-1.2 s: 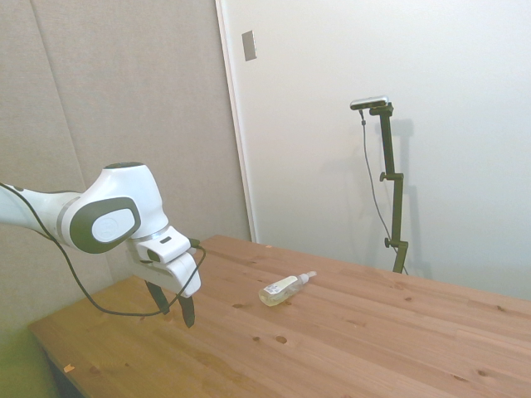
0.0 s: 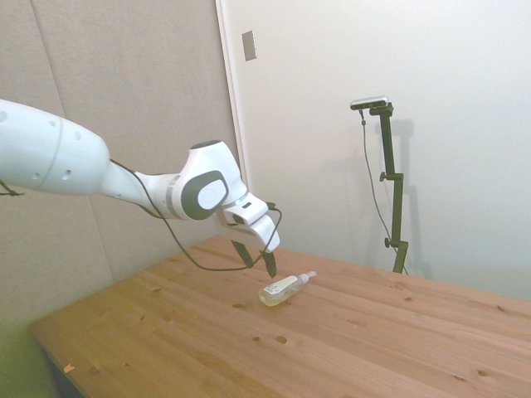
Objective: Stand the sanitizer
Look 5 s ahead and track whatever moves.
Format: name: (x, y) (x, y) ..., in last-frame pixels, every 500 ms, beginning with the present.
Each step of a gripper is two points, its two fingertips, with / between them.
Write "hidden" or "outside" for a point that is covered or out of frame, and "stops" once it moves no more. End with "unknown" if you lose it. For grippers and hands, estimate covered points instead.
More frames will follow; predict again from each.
clear sanitizer pump bottle: (285, 289) (285, 289) (285, 289) (285, 289) (287, 285) (289, 280) (294, 272) (303, 257) (301, 258) (300, 267) (299, 270)
gripper: (273, 273)/(253, 264) (304, 269)/(286, 260) (313, 279)/(296, 271) (315, 284)/(297, 275) (311, 285)/(297, 278) (307, 283)/(301, 280) (311, 251)/(308, 249) (315, 233)/(312, 231) (306, 238)/(304, 236) (306, 249)/(303, 247) (305, 251)/(302, 249)

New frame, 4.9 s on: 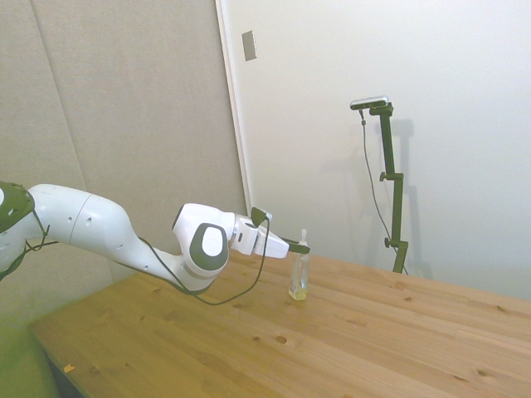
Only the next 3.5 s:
gripper: (305, 250)/(302, 248) (304, 252)/(299, 249) (301, 254)/(289, 246) (286, 259)/(272, 251) (255, 273)/(237, 265) (229, 272)/(210, 267) (220, 277)/(199, 272) (204, 290)/(184, 281)

